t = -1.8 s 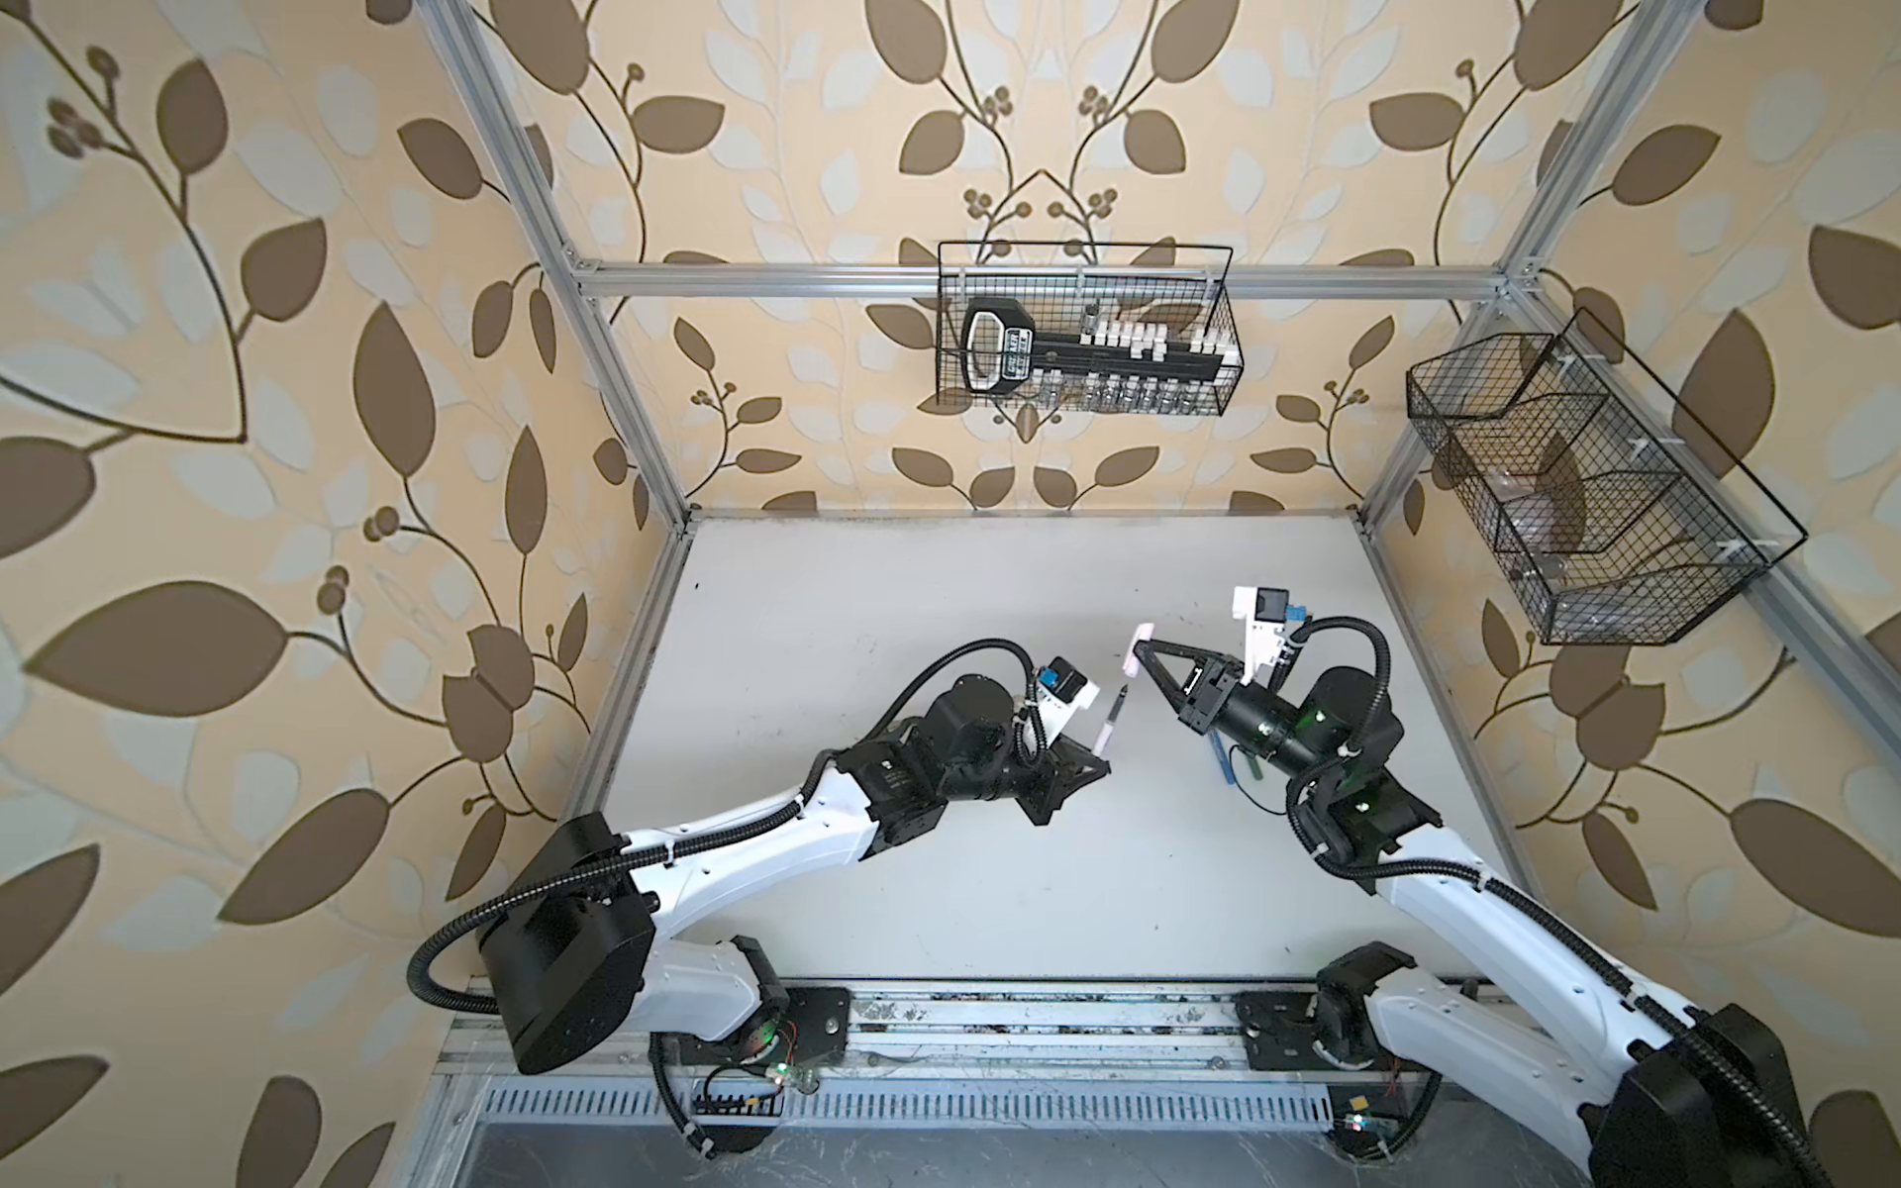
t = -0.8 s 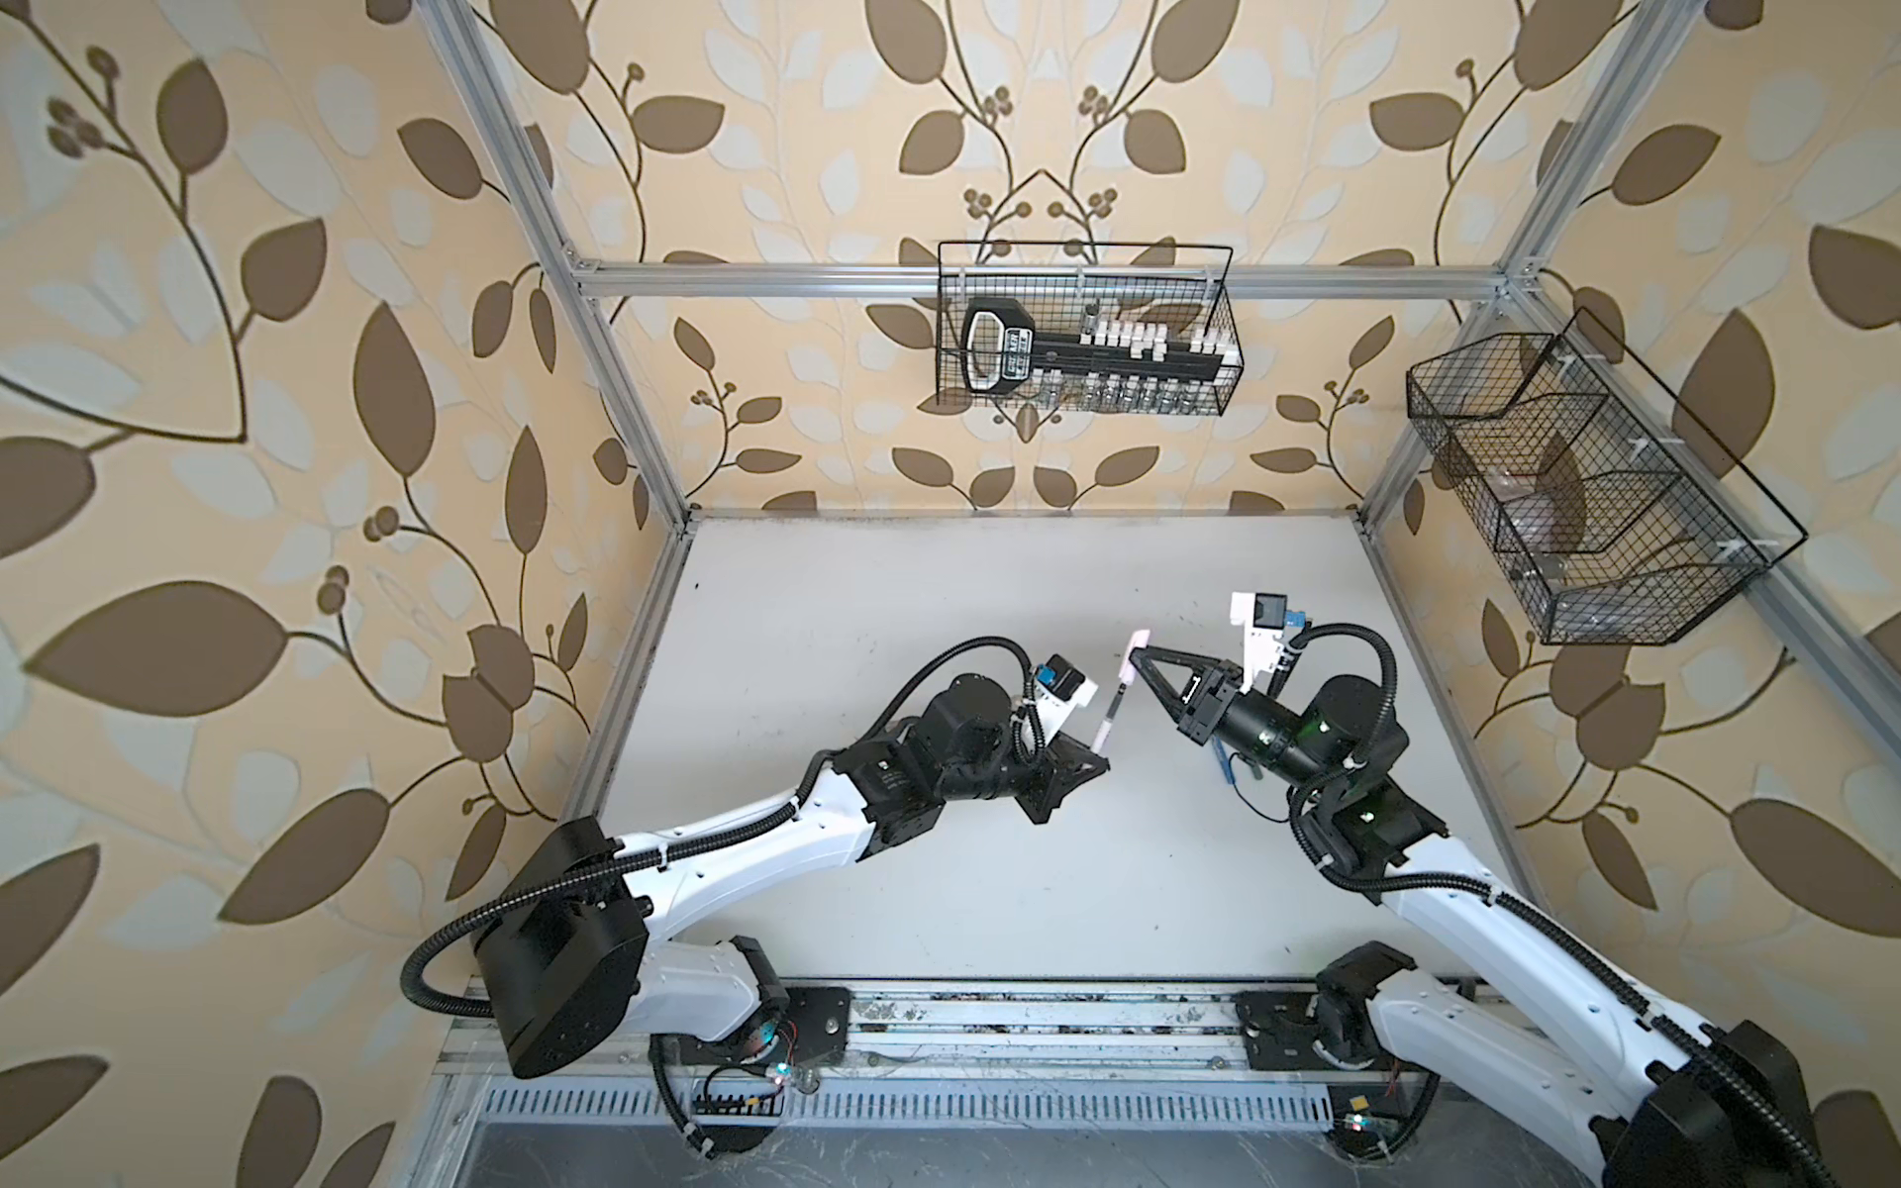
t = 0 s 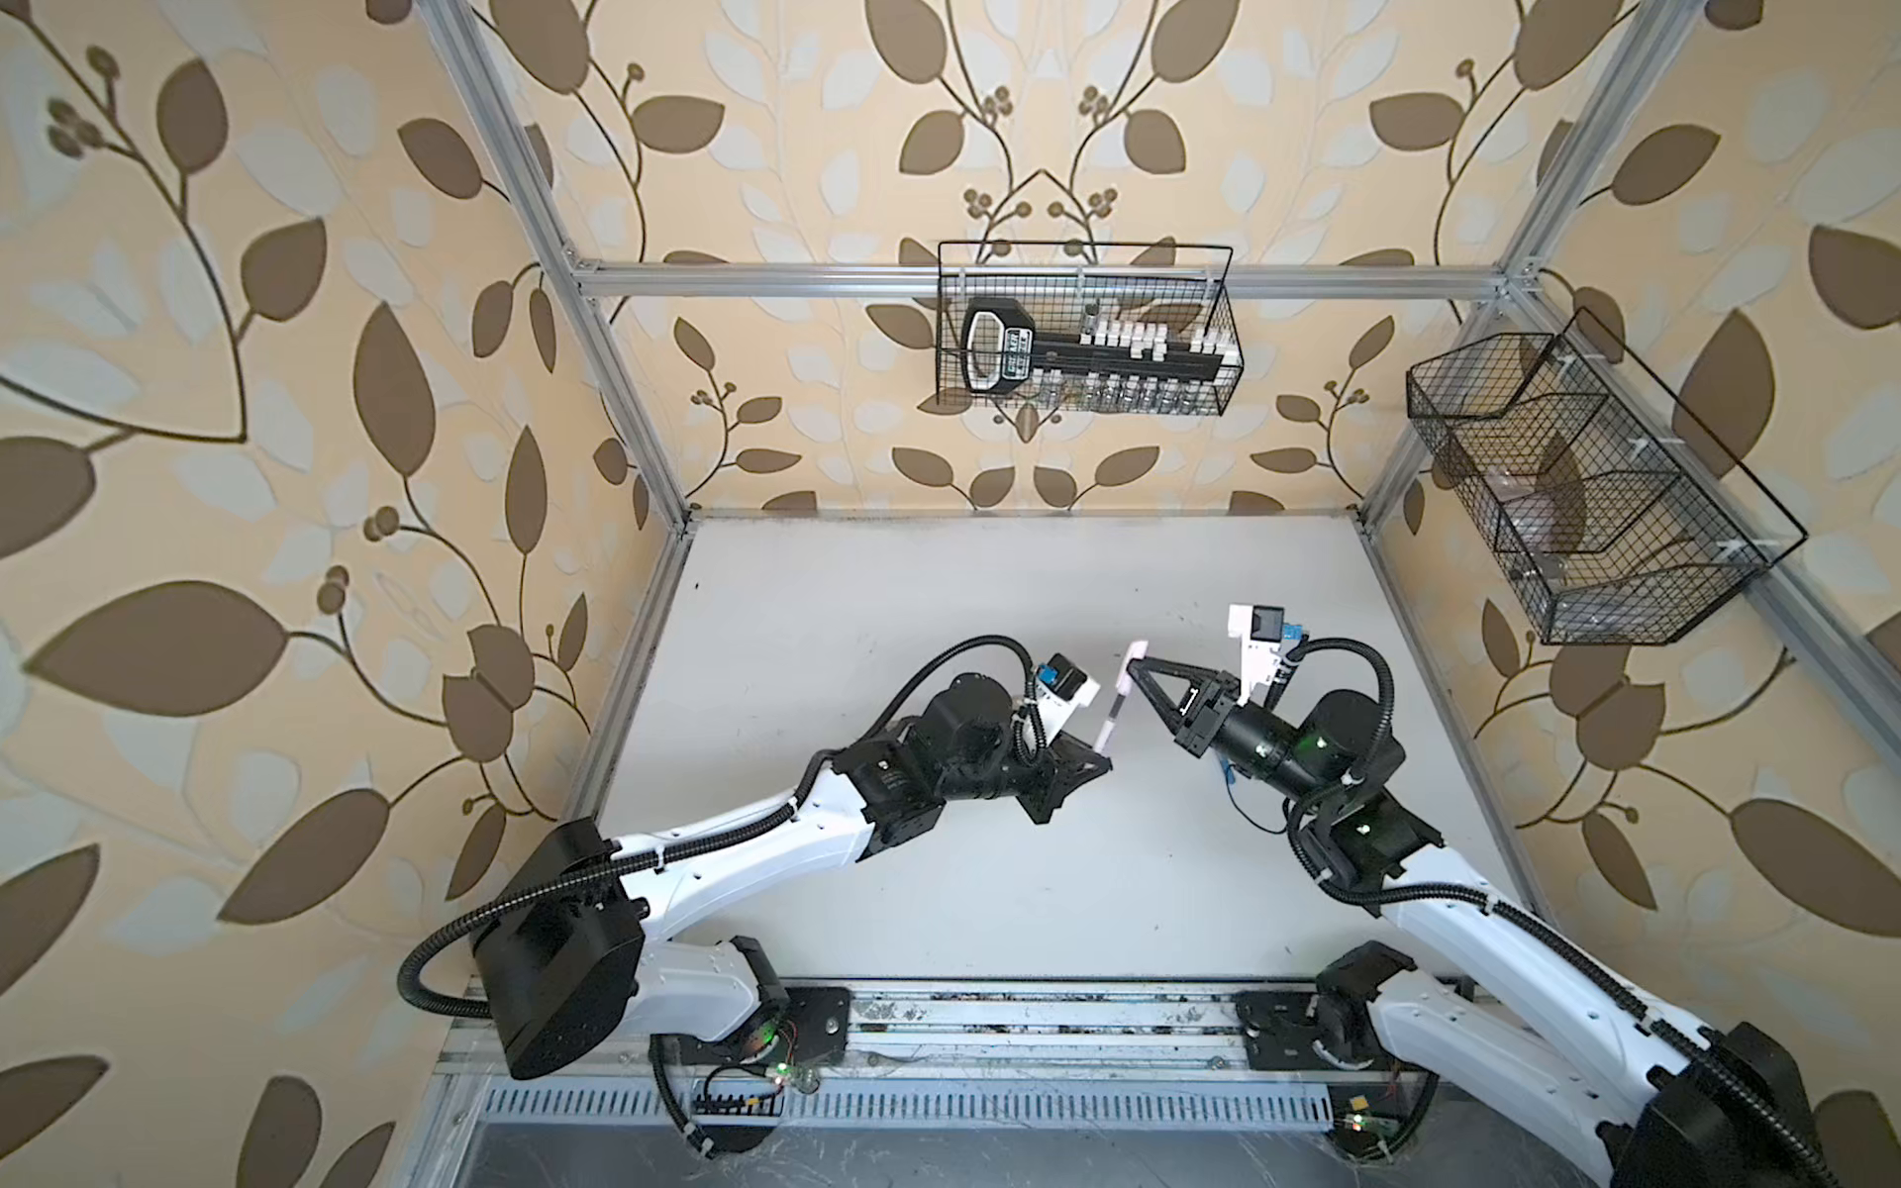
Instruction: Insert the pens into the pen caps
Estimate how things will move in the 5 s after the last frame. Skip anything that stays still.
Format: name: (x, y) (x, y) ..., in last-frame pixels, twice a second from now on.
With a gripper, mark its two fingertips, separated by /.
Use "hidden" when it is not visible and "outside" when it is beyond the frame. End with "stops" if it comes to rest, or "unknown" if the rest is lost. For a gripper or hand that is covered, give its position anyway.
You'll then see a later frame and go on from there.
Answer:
pink pen: (1108, 722) (1108, 710) (1108, 701) (1108, 701) (1108, 701) (1108, 701) (1110, 699) (1114, 688) (1113, 669) (1093, 653) (1072, 626)
pink pen cap: (1132, 668) (1123, 674) (1123, 665) (1120, 668) (1120, 668) (1120, 671) (1122, 669) (1126, 659) (1125, 643) (1102, 626) (1081, 596)
left gripper: (1105, 754)/(1114, 766) (1108, 740)/(1117, 751) (1108, 731)/(1117, 740) (1108, 731)/(1117, 740) (1108, 731)/(1117, 740) (1108, 731)/(1117, 740) (1108, 727)/(1119, 738) (1112, 715)/(1121, 726) (1114, 697)/(1123, 708) (1097, 684)/(1105, 693) (1077, 658)/(1083, 667)
right gripper: (1132, 656)/(1126, 668) (1126, 668)/(1117, 680) (1150, 656)/(1129, 677) (1129, 633)/(1111, 650) (1135, 639)/(1111, 656) (1120, 636)/(1108, 650) (1118, 632)/(1108, 645) (1120, 621)/(1112, 633) (1119, 608)/(1110, 620) (1111, 608)/(1101, 624) (1142, 628)/(1126, 649)

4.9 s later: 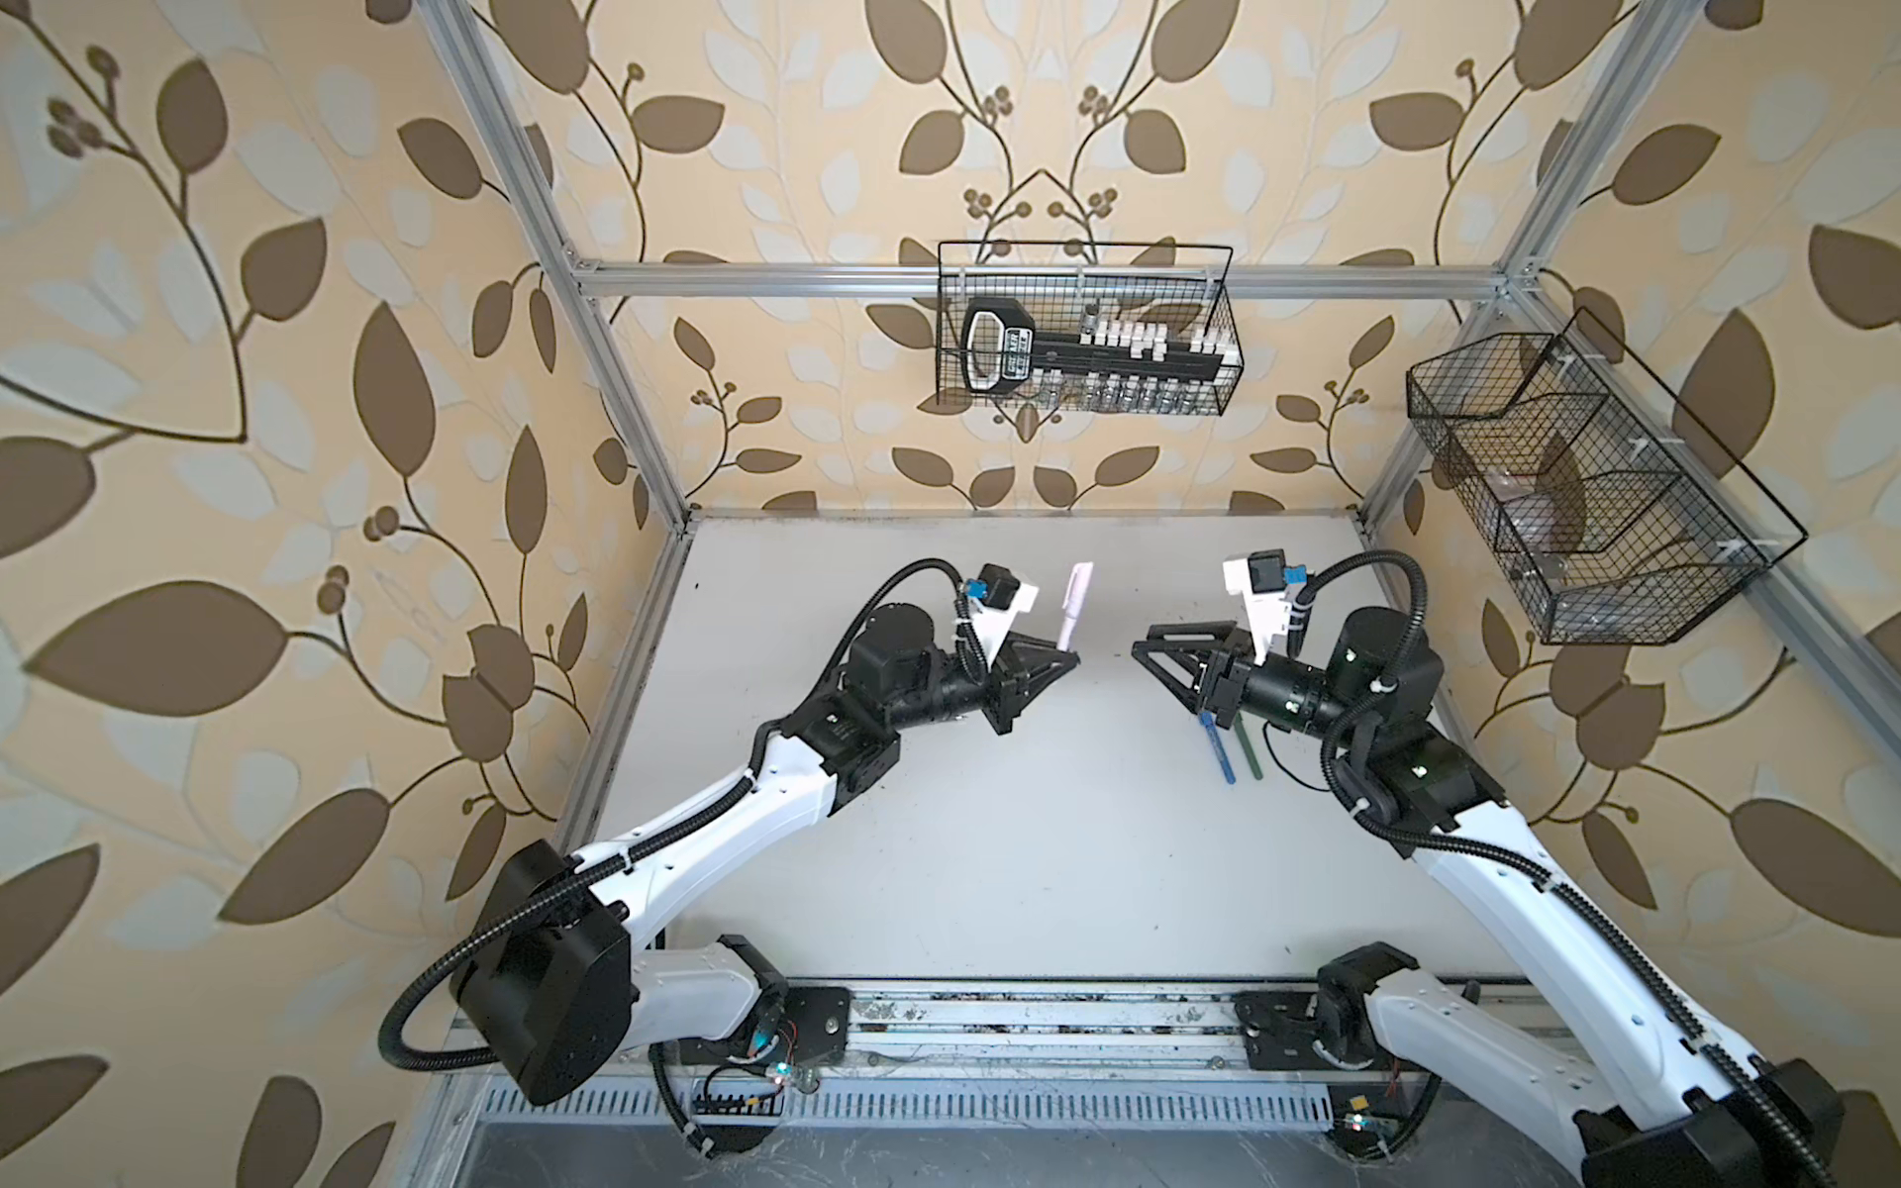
pink pen: (1069, 618) (1081, 659) (1092, 687) (1098, 677) (1105, 669) (1118, 674) (1142, 690) (1165, 735) (1174, 775) (1179, 772) (1182, 762)
pink pen cap: (1078, 588) (1090, 628) (1101, 654) (1107, 644) (1117, 636) (1131, 641) (1156, 650) (1170, 691) (1168, 743) stops
left gripper: (1075, 650)/(1081, 659) (1086, 690)/(1093, 700) (1095, 716)/(1103, 728) (1100, 707)/(1106, 719) (1104, 702)/(1111, 711) (1110, 702)/(1123, 715) (1089, 705)/(1115, 722) (1018, 713)/(1051, 725) (955, 708)/(977, 717) (943, 700)/(958, 721) (942, 690)/(946, 732)
right gripper: (1146, 627)/(1132, 647) (1123, 634)/(1102, 658) (1103, 636)/(1081, 662) (1097, 633)/(1082, 654) (1094, 642)/(1087, 656) (1108, 647)/(1099, 659) (1133, 655)/(1125, 666) (1158, 690)/(1158, 701) (1160, 735)/(1174, 749) stops

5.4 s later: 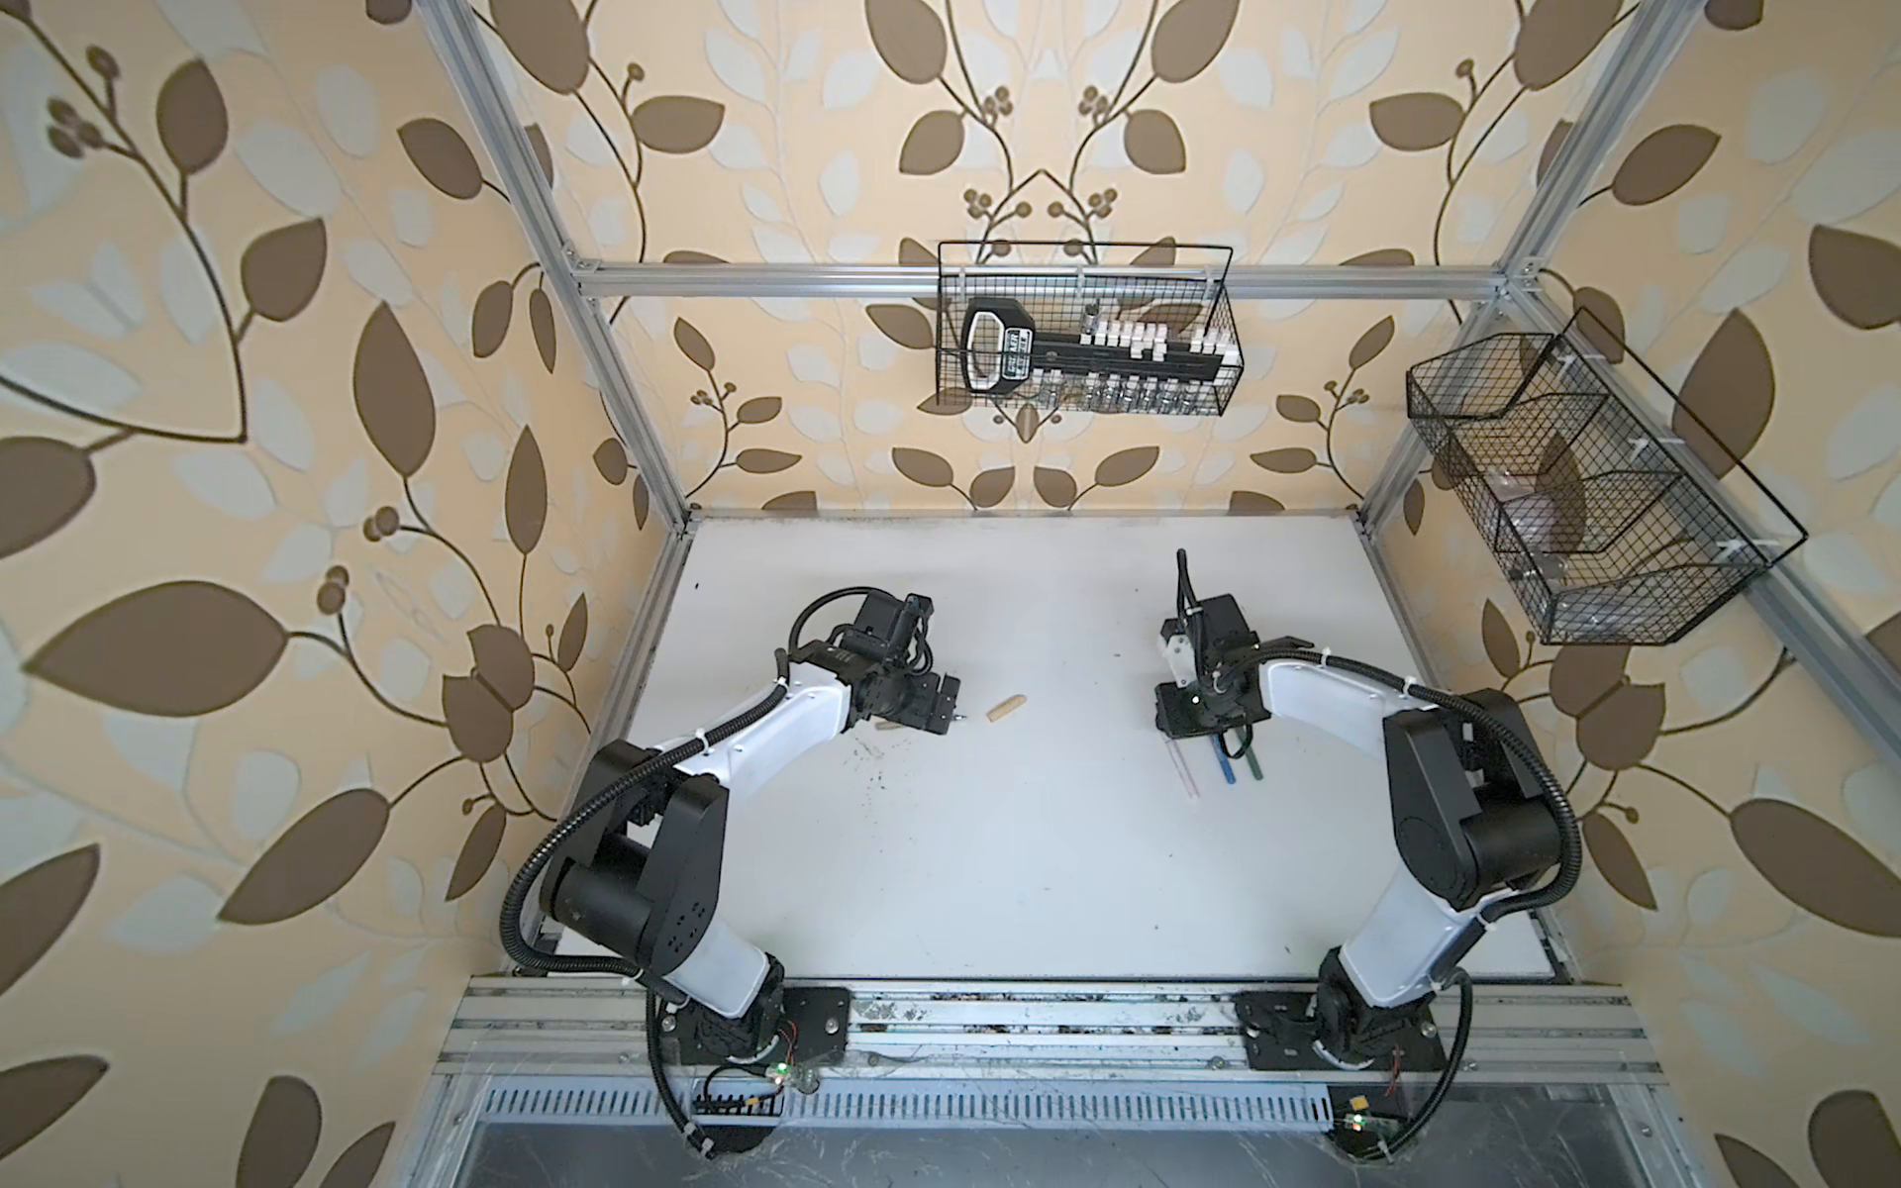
beige pen: (918, 725) (918, 725) (918, 725) (914, 728) (921, 747) (927, 759) (921, 759) (921, 756) (952, 747) (1000, 738) (1044, 746)
left gripper: (947, 683)/(945, 728) (949, 693)/(941, 736) (950, 703)/(937, 745) (950, 718)/(936, 757) (949, 734)/(934, 769) (942, 745)/(931, 774) (926, 757)/(931, 777) (916, 763)/(931, 775) (946, 759)/(957, 770) (996, 756)/(1002, 768) (1038, 764)/(1044, 776)
right gripper: (1155, 716)/(1173, 737) (1147, 703)/(1171, 732) (1138, 691)/(1168, 727) (1133, 686)/(1166, 726) (1130, 686)/(1163, 728) (1127, 688)/(1160, 729) (1124, 694)/(1158, 736) (1116, 703)/(1153, 743) (1088, 723)/(1125, 761) (1053, 744)/(1088, 778) (1037, 734)/(1063, 759)

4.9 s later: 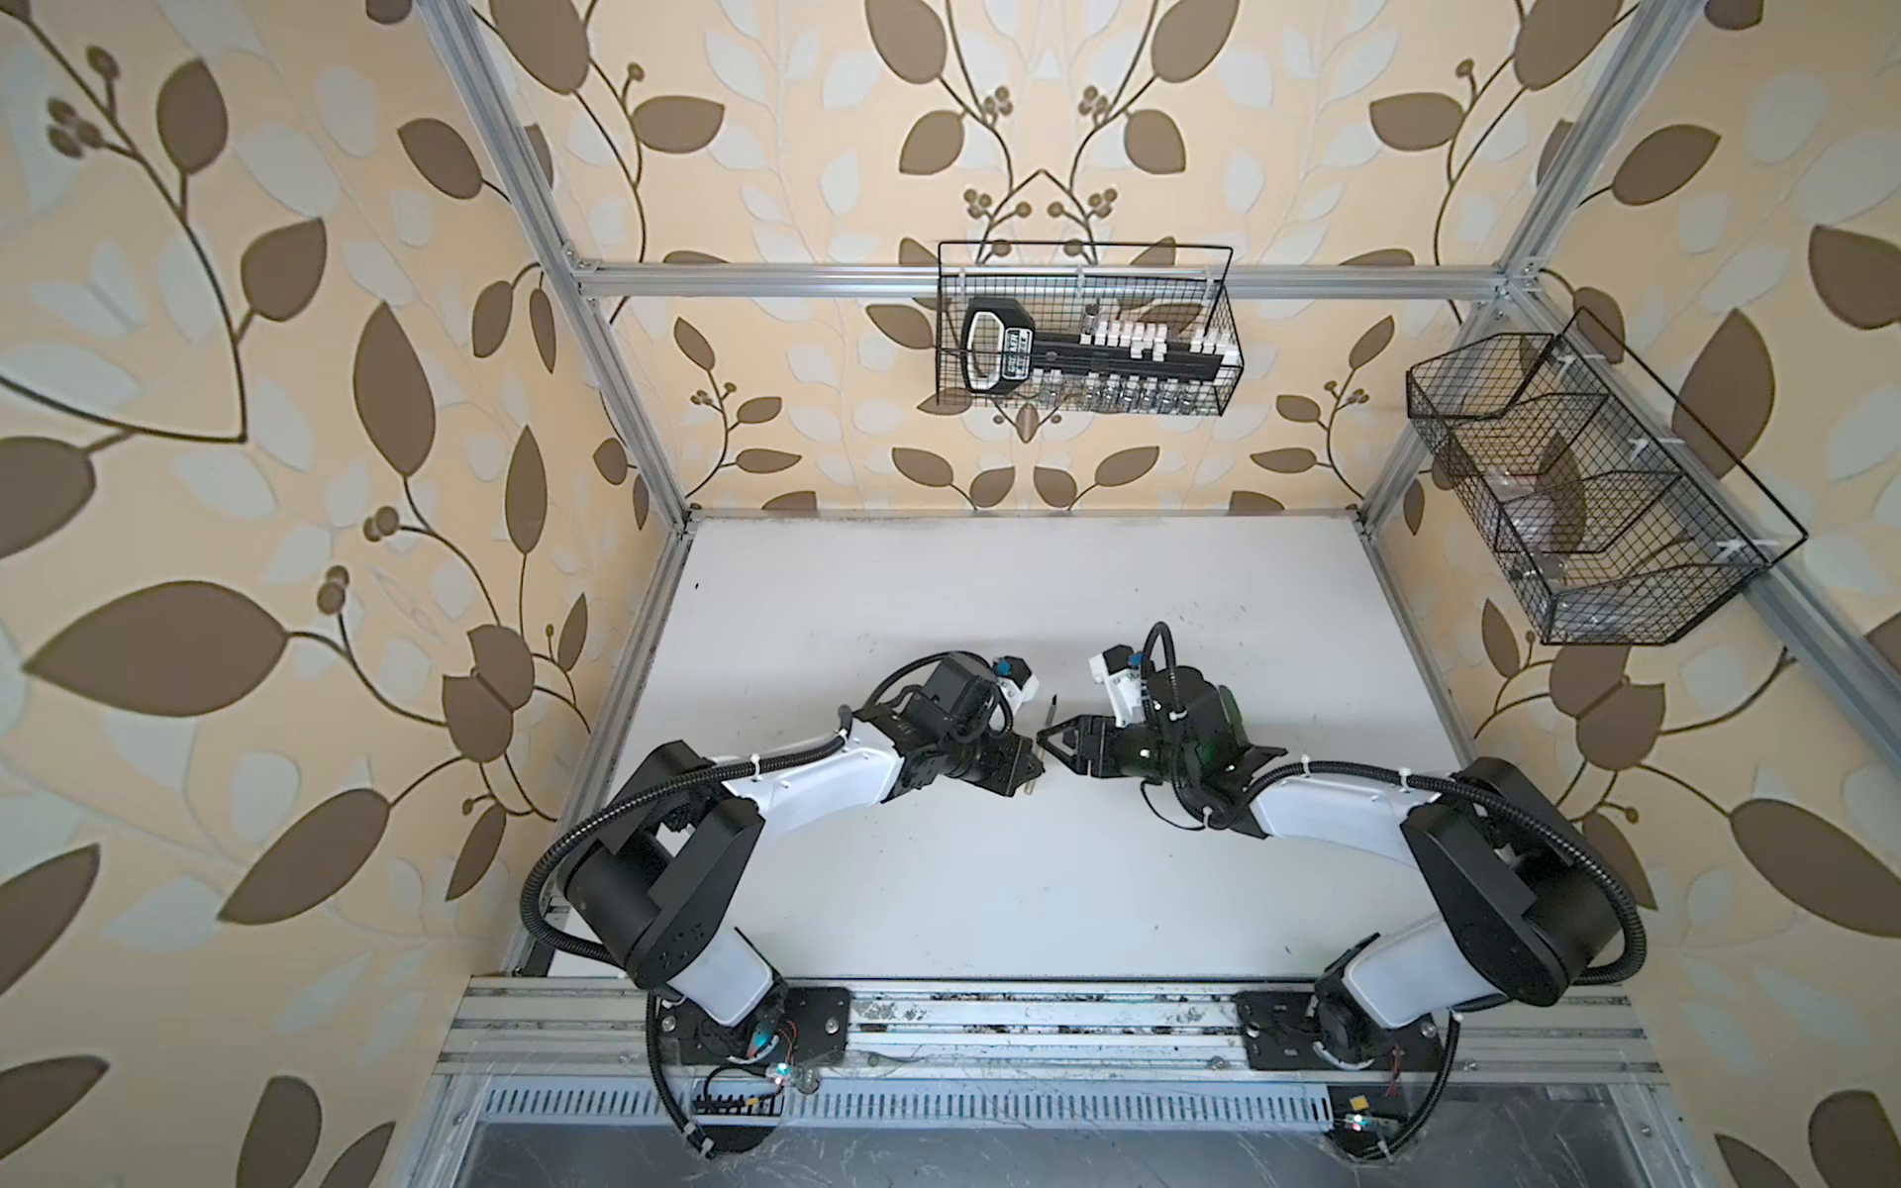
beige pen: (1043, 745) (1049, 748) (1083, 744) (1081, 740) (1075, 739) (1069, 738) (1063, 737) (1016, 717) (972, 702) (950, 703) (950, 701)
left gripper: (1037, 763)/(1043, 775) (1043, 766)/(1049, 778) (1045, 746)/(1063, 762) (1063, 748)/(1081, 766) (1065, 750)/(1080, 766) (1067, 752)/(1079, 766) (1069, 754)/(1078, 766) (1020, 735)/(1030, 745) (975, 719)/(987, 728) (956, 719)/(968, 728) (956, 719)/(968, 728)
right gripper: (1037, 737)/(1066, 763) (1040, 725)/(1049, 740) (1084, 712)/(1075, 723) (1084, 707)/(1075, 716) (1080, 706)/(1071, 716) (1076, 705)/(1067, 716) (1072, 704)/(1063, 716) (1031, 677)/(1040, 694) (991, 659)/(1014, 681) (963, 675)/(984, 702) (969, 693)/(991, 718)

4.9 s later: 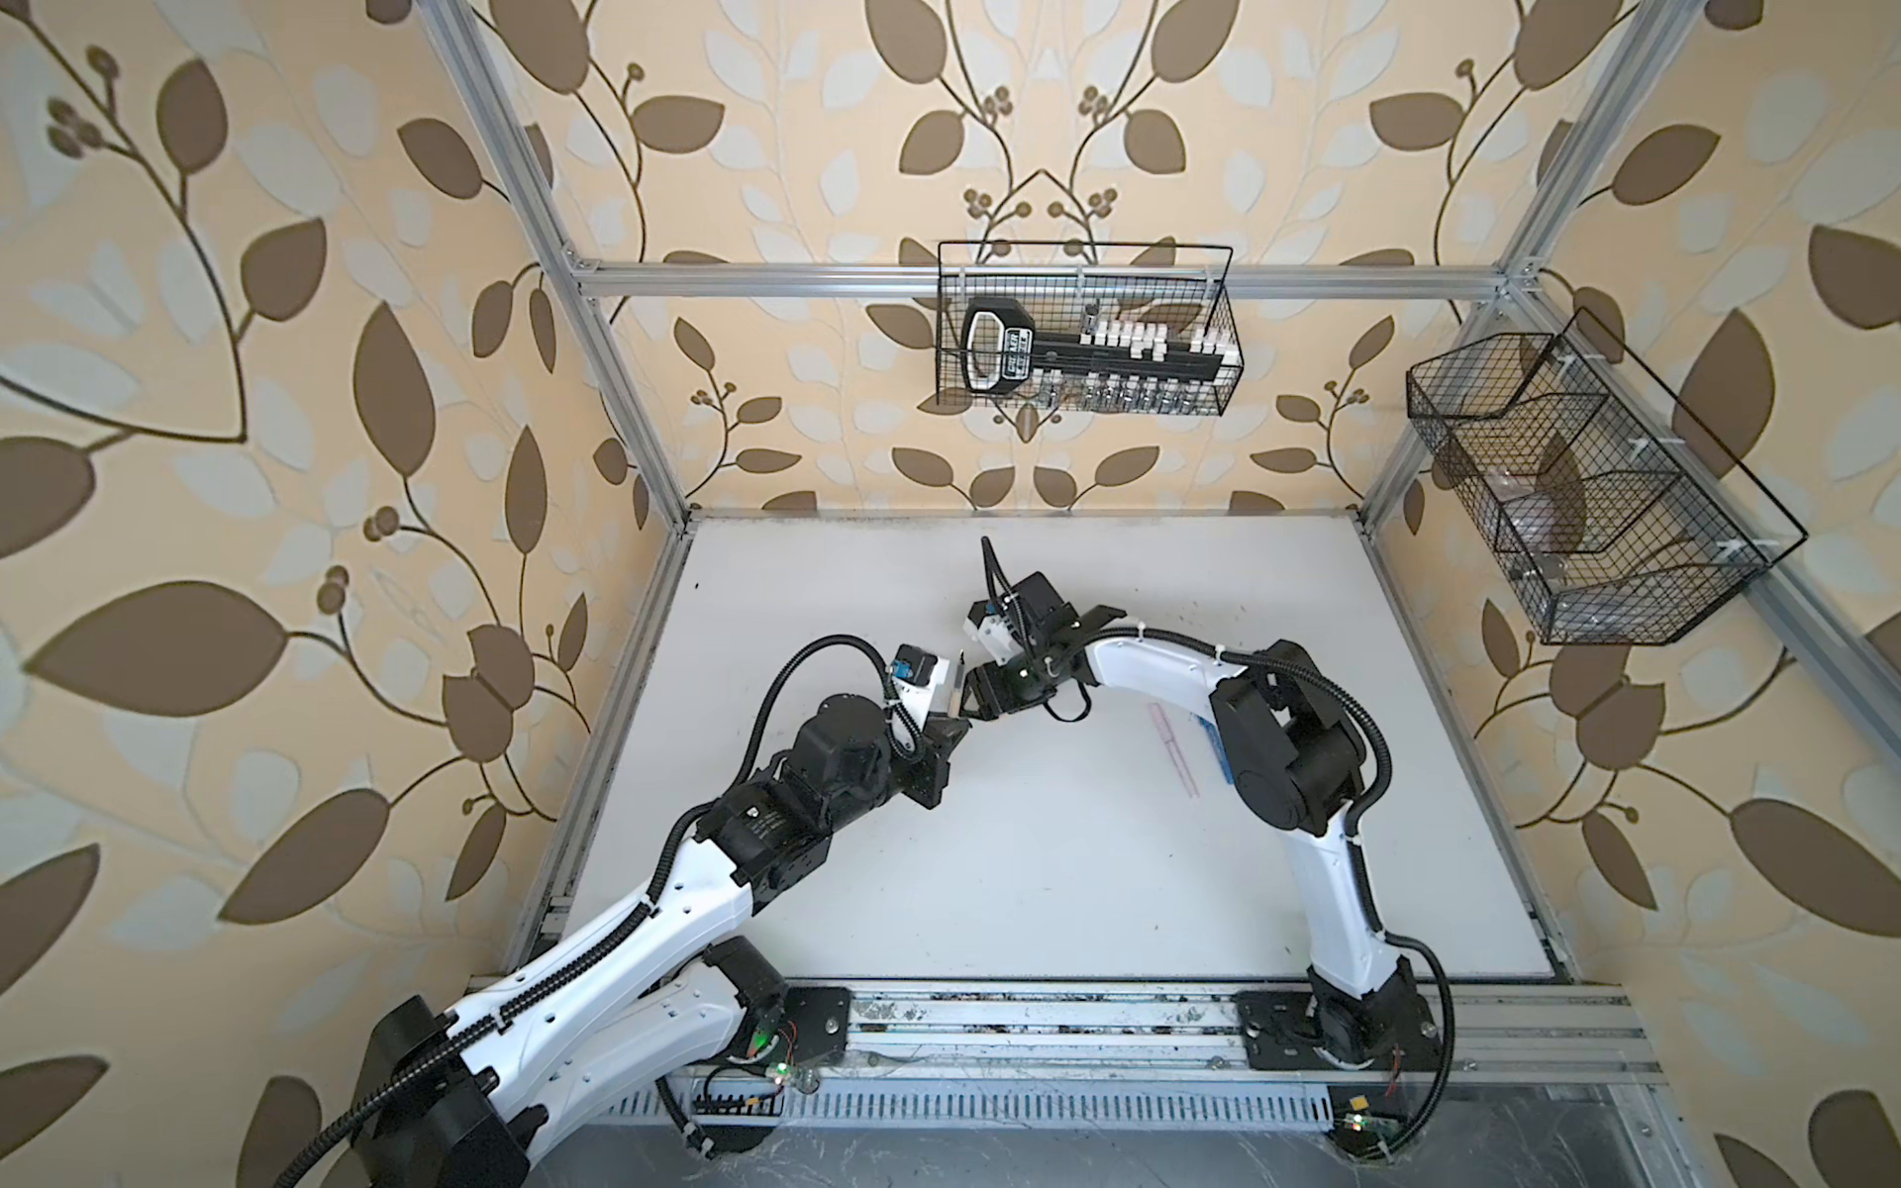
beige pen: (950, 701) (949, 703) (947, 704) (947, 704) (945, 705) (947, 707) (964, 712) (1006, 726) (1047, 740) (1072, 748) (1072, 748)
beige pen cap: (1004, 707) (1011, 710) (1016, 713) (1016, 713) (1016, 713) (1016, 713) (1030, 704) (1064, 684) (1099, 663) stops
left gripper: (956, 719)/(968, 728) (955, 720)/(967, 729) (954, 721)/(965, 730) (954, 719)/(965, 728) (951, 719)/(963, 728) (954, 722)/(965, 731) (969, 729)/(980, 738) (1008, 747)/(1018, 757) (1046, 764)/(1056, 776) (1069, 775)/(1079, 787) (1069, 775)/(1080, 787)
right gripper: (965, 692)/(986, 719) (985, 695)/(1009, 714) (1003, 698)/(1029, 710) (1010, 701)/(1034, 710) (1001, 714)/(1027, 717) (1002, 716)/(1022, 719) (1019, 705)/(1031, 709) (1058, 680)/(1062, 685) (1097, 654)/(1093, 662) stops

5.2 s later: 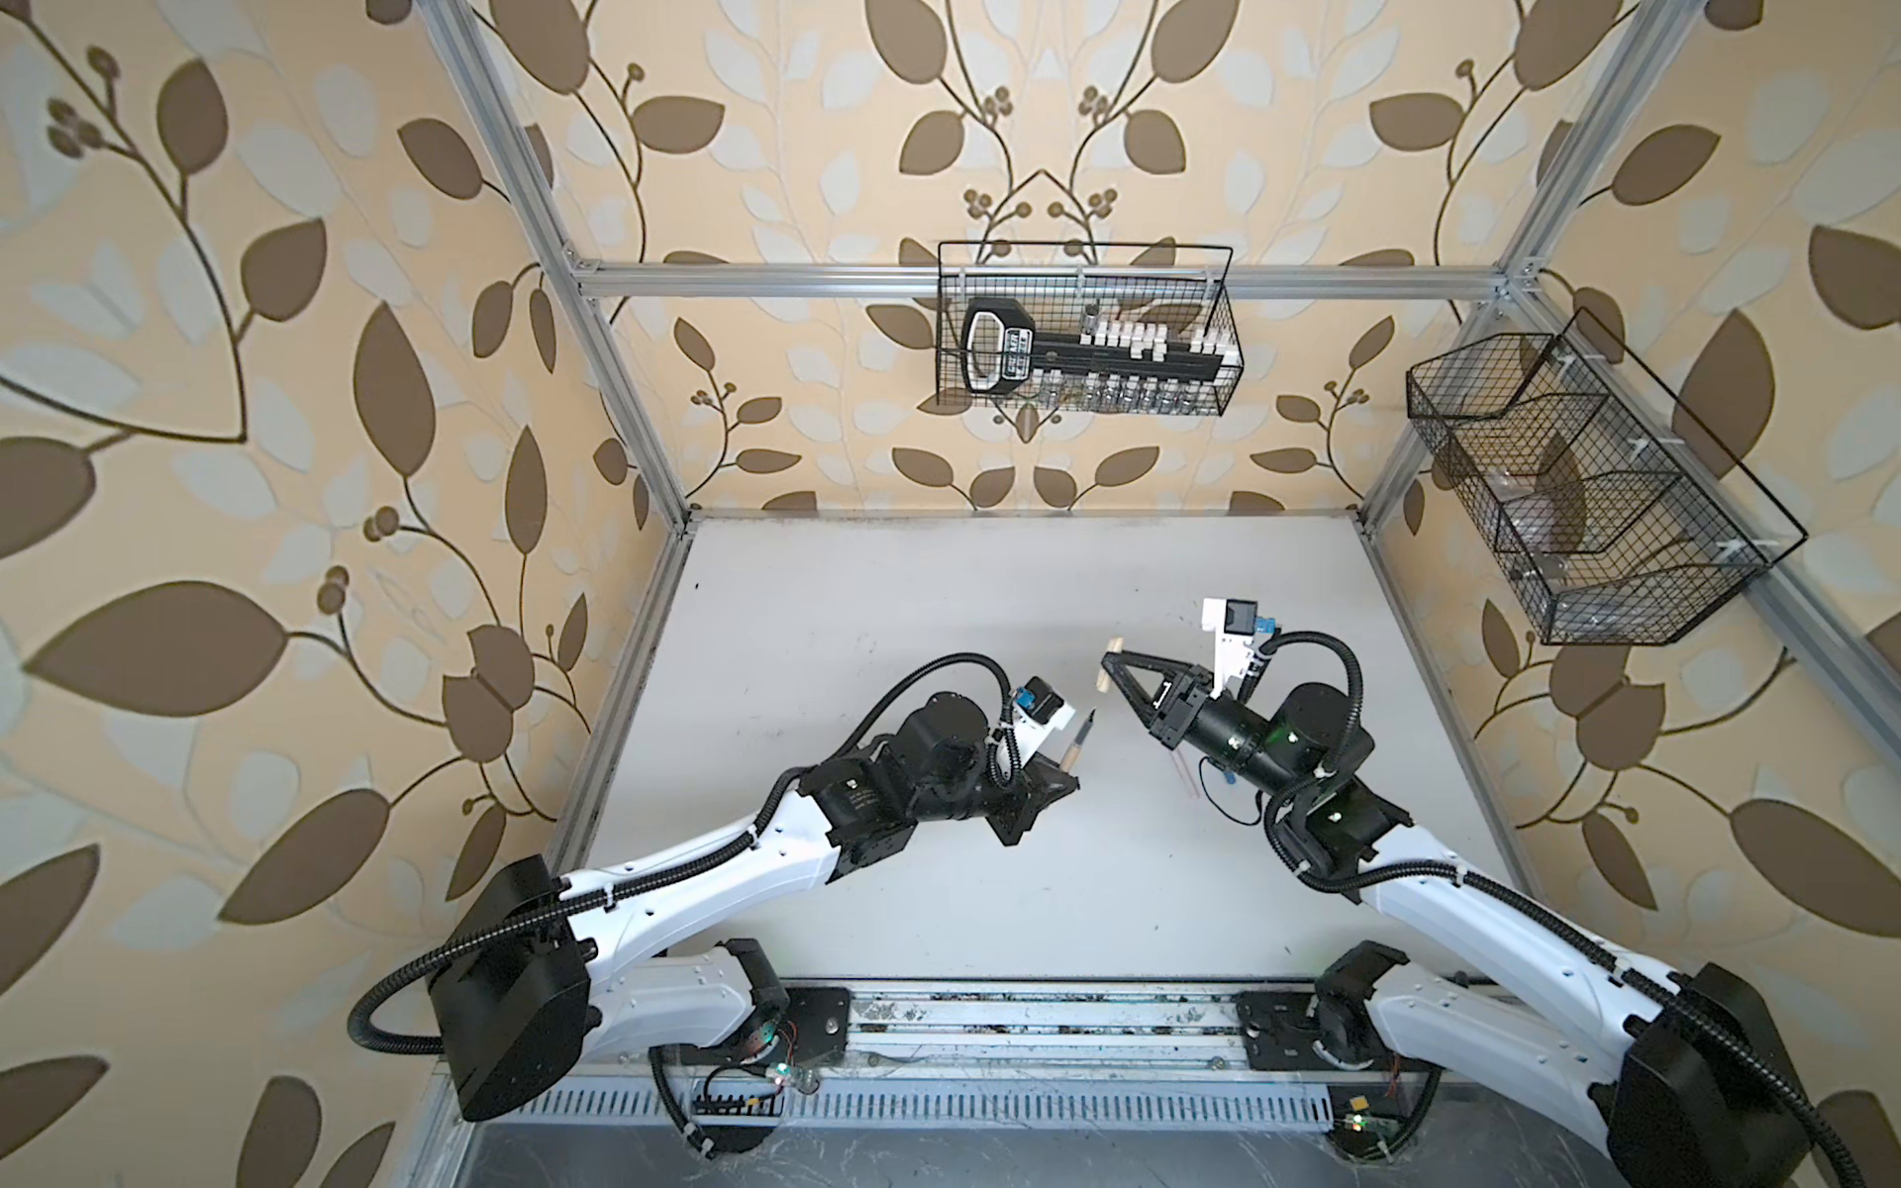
beige pen: (1072, 748) (1072, 748) (1072, 748) (1082, 729) (1090, 713) (1090, 713) (1090, 713) (1089, 706) (1082, 687) (1072, 665) (1105, 662)
left gripper: (1069, 775)/(1081, 787) (1069, 775)/(1081, 787) (1069, 775)/(1081, 787) (1081, 752)/(1093, 764) (1090, 734)/(1102, 745) (1090, 734)/(1102, 745) (1090, 734)/(1102, 745) (1090, 727)/(1102, 737) (1085, 706)/(1096, 716) (1075, 683)/(1084, 695) (1084, 662)/(1108, 692)
right gripper: (1108, 650)/(1102, 662) (1103, 664)/(1096, 674) (1099, 677)/(1090, 686) (1104, 687)/(1090, 701) (1115, 683)/(1097, 701) (1127, 646)/(1110, 665) (1109, 648)/(1095, 666) (1106, 645)/(1096, 659) (1104, 624)/(1095, 636) (1096, 603)/(1087, 615) (1123, 609)/(1114, 621)

